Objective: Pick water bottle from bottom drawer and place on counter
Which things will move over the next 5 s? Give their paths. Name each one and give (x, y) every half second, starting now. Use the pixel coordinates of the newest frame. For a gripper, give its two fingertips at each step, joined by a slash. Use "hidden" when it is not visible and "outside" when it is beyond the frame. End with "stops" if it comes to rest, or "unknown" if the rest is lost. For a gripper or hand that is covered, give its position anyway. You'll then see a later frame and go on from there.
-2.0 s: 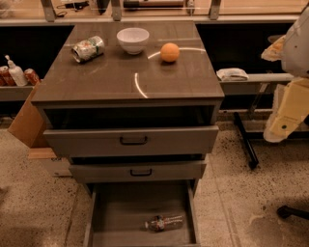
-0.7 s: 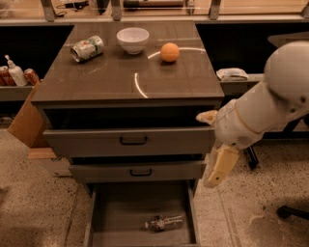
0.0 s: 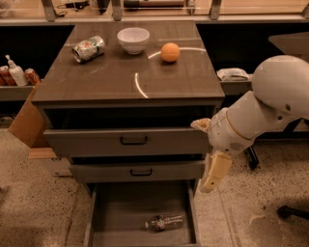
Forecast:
white gripper with yellow fingers: (192, 124)/(204, 191) (184, 141)/(198, 204) (183, 153)/(196, 214) (181, 162)/(194, 220) (180, 170)/(191, 225) (180, 175)/(191, 227) (186, 176)/(194, 224) (184, 180)/(193, 225) (180, 183)/(190, 227) (176, 186)/(188, 229) (171, 191)/(184, 232)

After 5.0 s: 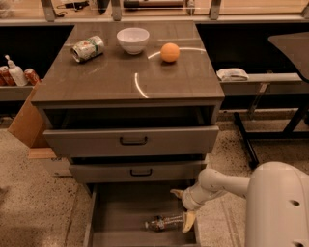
clear plastic water bottle: (165, 223) (165, 223) (165, 223) (165, 223) (165, 223) (164, 223) (164, 222) (165, 220) (170, 215) (174, 210) (178, 207)
white gripper with yellow fingers: (171, 191)/(184, 232) (168, 195)/(181, 235) (165, 199)/(177, 238) (162, 200)/(174, 239) (160, 201)/(172, 239) (159, 207)/(167, 234) (159, 213)/(163, 229) (161, 212)/(165, 227) (166, 207)/(172, 222) (170, 202)/(177, 218) (173, 199)/(180, 215)

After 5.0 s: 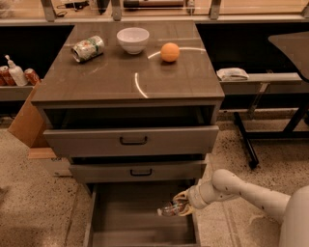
clear plastic water bottle: (178, 207) (188, 198) (199, 188) (209, 180) (216, 176) (219, 165) (225, 146) (232, 125) (233, 109) (230, 91) (219, 69)
white gripper with yellow fingers: (173, 199)/(180, 215) (184, 189)/(191, 206) (195, 179)/(203, 197) (204, 170)/(213, 189) (211, 165)/(219, 185) (214, 154)/(222, 174) (219, 135)/(229, 155) (225, 112)/(235, 133) (226, 95)/(235, 118) (223, 77)/(231, 101) (212, 56)/(220, 83)

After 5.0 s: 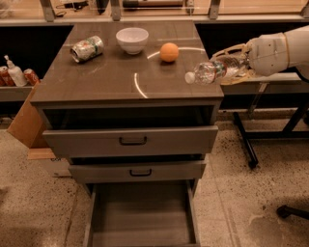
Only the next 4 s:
clear plastic water bottle: (219, 69) (214, 67) (201, 61) (190, 63) (178, 65) (174, 64) (173, 65) (169, 67) (165, 71)
white gripper with yellow fingers: (212, 56)/(220, 83) (207, 54)/(216, 80) (196, 46)/(203, 73) (184, 49)/(191, 75) (173, 52)/(180, 76) (170, 52)/(175, 75) (170, 54)/(174, 75) (167, 53)/(171, 76) (165, 49)/(168, 82)

